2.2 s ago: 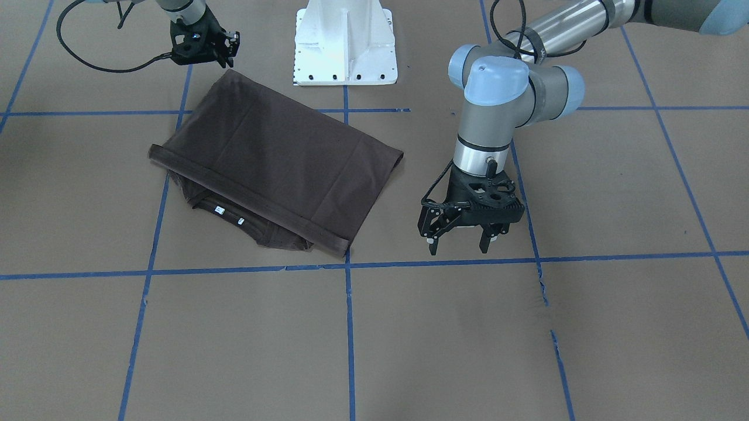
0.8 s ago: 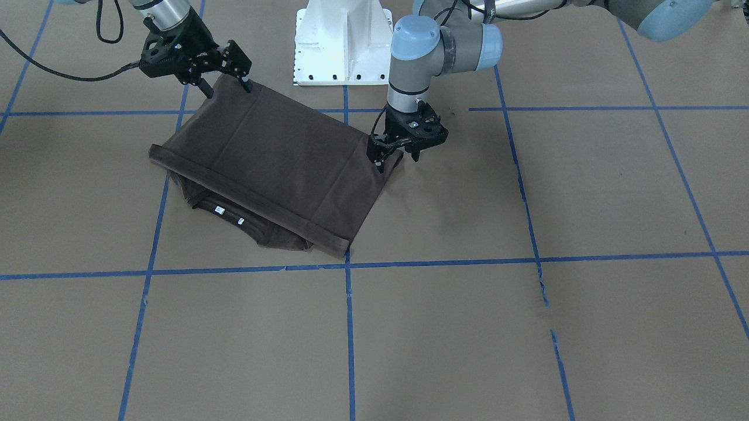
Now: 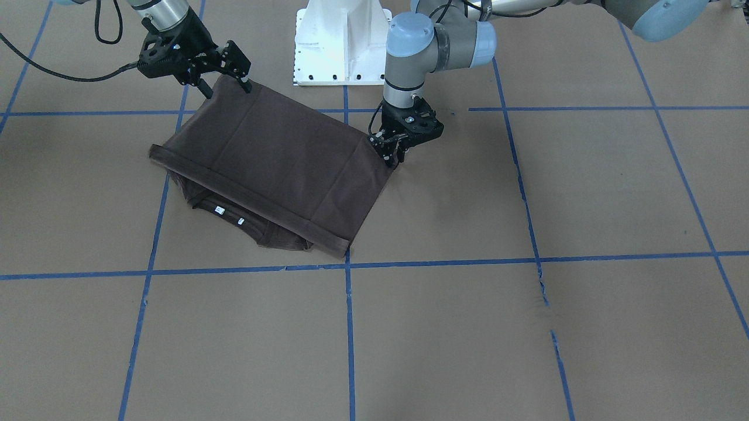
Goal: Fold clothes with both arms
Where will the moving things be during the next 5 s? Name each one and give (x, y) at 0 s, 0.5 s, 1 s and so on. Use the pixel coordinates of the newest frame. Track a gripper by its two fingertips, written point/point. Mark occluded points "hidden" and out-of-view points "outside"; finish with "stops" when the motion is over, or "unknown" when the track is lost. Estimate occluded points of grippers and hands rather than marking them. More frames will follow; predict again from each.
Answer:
dark brown T-shirt: (276, 164) (285, 167) (295, 173) (325, 205) (349, 232) (350, 237) stops
robot's left gripper: (401, 161)/(385, 166) (396, 158)/(396, 158) (418, 180)/(418, 180) (446, 260)/(445, 260) (425, 328)/(424, 328) (423, 337)/(399, 341) (431, 309)/(385, 312) (451, 257)/(405, 259) (456, 246)/(410, 247) stops
robot's right gripper: (249, 91)/(213, 97) (249, 92)/(213, 97) (249, 92)/(213, 97) (250, 93)/(214, 99) (258, 102)/(223, 107) (261, 107)/(225, 112) (270, 129)/(232, 130) (301, 144)/(261, 144) (308, 150)/(269, 149) (302, 146)/(264, 145) (301, 145)/(263, 143)

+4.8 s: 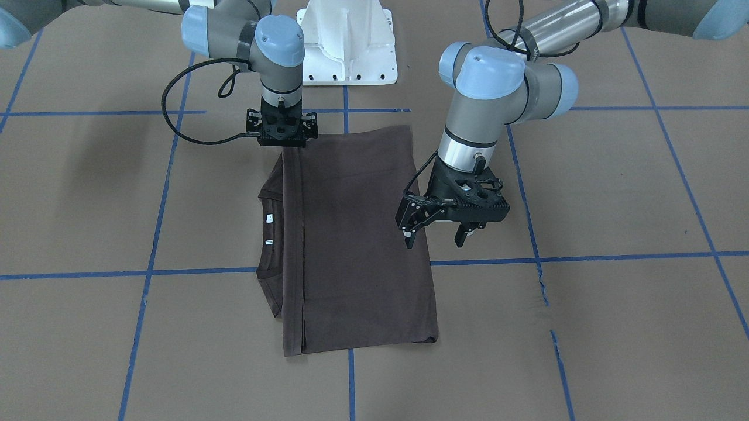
dark brown T-shirt: (351, 240) (351, 240) (351, 240) (351, 240) (350, 240) (349, 240) (349, 240) (349, 240) (344, 242) (332, 247) (329, 248)
robot's left gripper: (455, 246)/(409, 246) (455, 245)/(409, 245) (454, 245)/(408, 245) (453, 244)/(407, 244) (448, 239)/(402, 238) (447, 237)/(400, 235) (447, 237)/(401, 235) (450, 235)/(404, 233) (449, 234)/(404, 232) (446, 231)/(400, 228) (445, 219)/(399, 214)
robot's right gripper: (302, 145)/(264, 144) (299, 145)/(261, 143) (293, 145)/(255, 142) (282, 147)/(243, 144) (258, 145)/(219, 141) (277, 160)/(234, 159) (295, 212)/(252, 212) (296, 227)/(254, 228) (284, 233)/(242, 234) (248, 247)/(204, 248) (242, 258)/(194, 262)

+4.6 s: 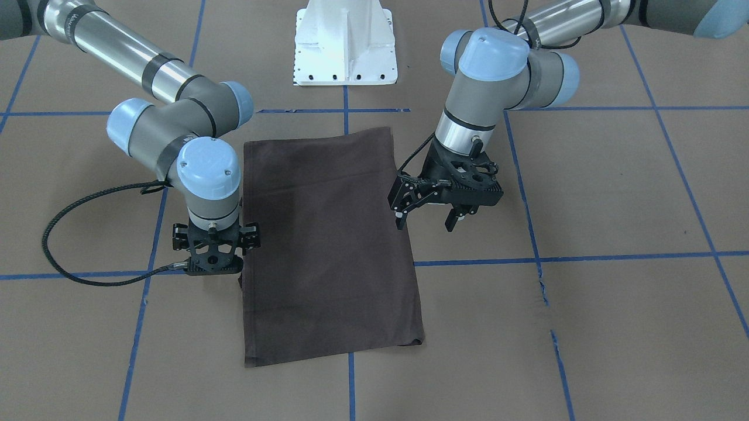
robot's left gripper: (446, 229)/(400, 226) (445, 216)/(399, 212) (416, 187)/(376, 186) (406, 148)/(372, 153) (403, 128)/(374, 137) (396, 132)/(370, 140) (393, 135)/(372, 142) (380, 138)/(380, 138) stops
robot's right gripper: (243, 251)/(197, 253) (243, 257)/(195, 261) (244, 217)/(198, 221) (250, 167)/(207, 169) (260, 148)/(218, 149) (261, 148)/(219, 149) (260, 148)/(218, 149) (260, 148)/(218, 149) (267, 150)/(226, 147) (286, 147)/(252, 136) (292, 153)/(263, 138)

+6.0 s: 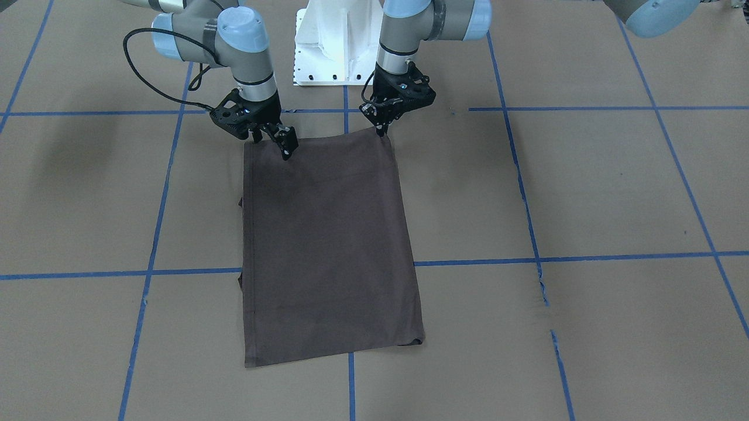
dark brown T-shirt: (329, 248) (328, 247) (328, 247) (333, 228) (339, 205) (344, 185) (347, 191) (349, 198) (350, 211) (350, 222) (347, 230)
robot's left gripper: (381, 136)/(380, 136) (380, 136)/(380, 136) (380, 136)/(380, 136) (380, 135)/(379, 135) (377, 115)/(376, 115) (385, 68)/(384, 68) (386, 70)/(385, 70) (397, 123)/(396, 123) (402, 149)/(401, 149) (406, 176)/(405, 177) (447, 244)/(423, 252)
robot's right gripper: (286, 158)/(260, 142) (284, 158)/(262, 145) (279, 157)/(270, 151) (280, 154)/(279, 153) (287, 140)/(286, 139) (290, 100)/(288, 100) (302, 110)/(300, 110) (304, 157)/(302, 156) (313, 187)/(311, 186) (308, 217)/(305, 215) (304, 277)/(283, 264)

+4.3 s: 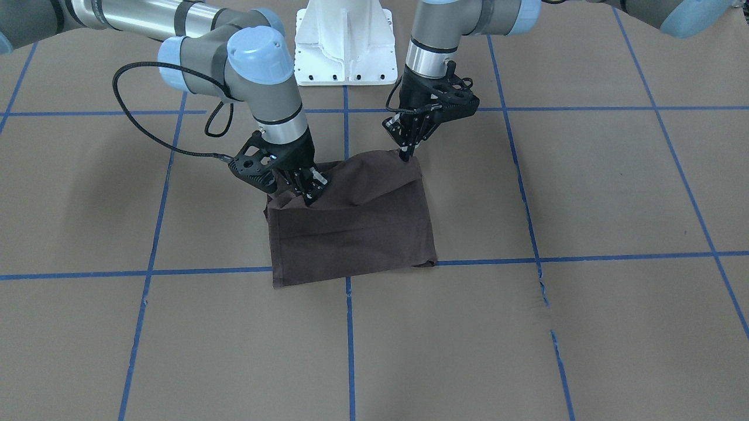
robot's left gripper: (405, 162)/(404, 162) (425, 229)/(414, 233) (475, 256)/(432, 267) (483, 255)/(439, 262) (496, 258)/(451, 262) (509, 262)/(463, 266) (519, 264)/(473, 268) (521, 263)/(475, 266) (531, 261)/(484, 265) (524, 260)/(478, 261) (468, 264)/(427, 268)
robot's right gripper: (310, 202)/(308, 201) (307, 259)/(293, 251) (297, 296)/(259, 274) (322, 255)/(279, 241) (360, 194)/(318, 189) (369, 195)/(328, 195) (365, 211)/(325, 213) (362, 254)/(320, 256) (339, 305)/(293, 308) (302, 331)/(250, 334) (214, 312)/(160, 311)

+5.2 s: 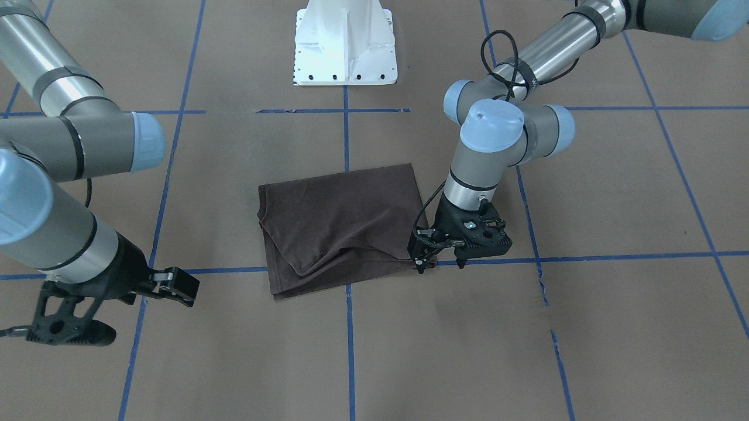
dark brown T-shirt: (346, 230) (346, 230) (347, 231) (358, 240) (369, 248) stops
robot's left gripper: (457, 267)/(419, 271) (438, 269)/(411, 271) (430, 266)/(408, 268) (422, 269)/(421, 269) (448, 289)/(447, 289) (463, 292)/(444, 294) (477, 295)/(436, 302) (463, 304)/(446, 307) stops
robot's right gripper: (191, 301)/(137, 299) (147, 286)/(93, 285) (141, 286)/(86, 285) (140, 283)/(85, 282) stops

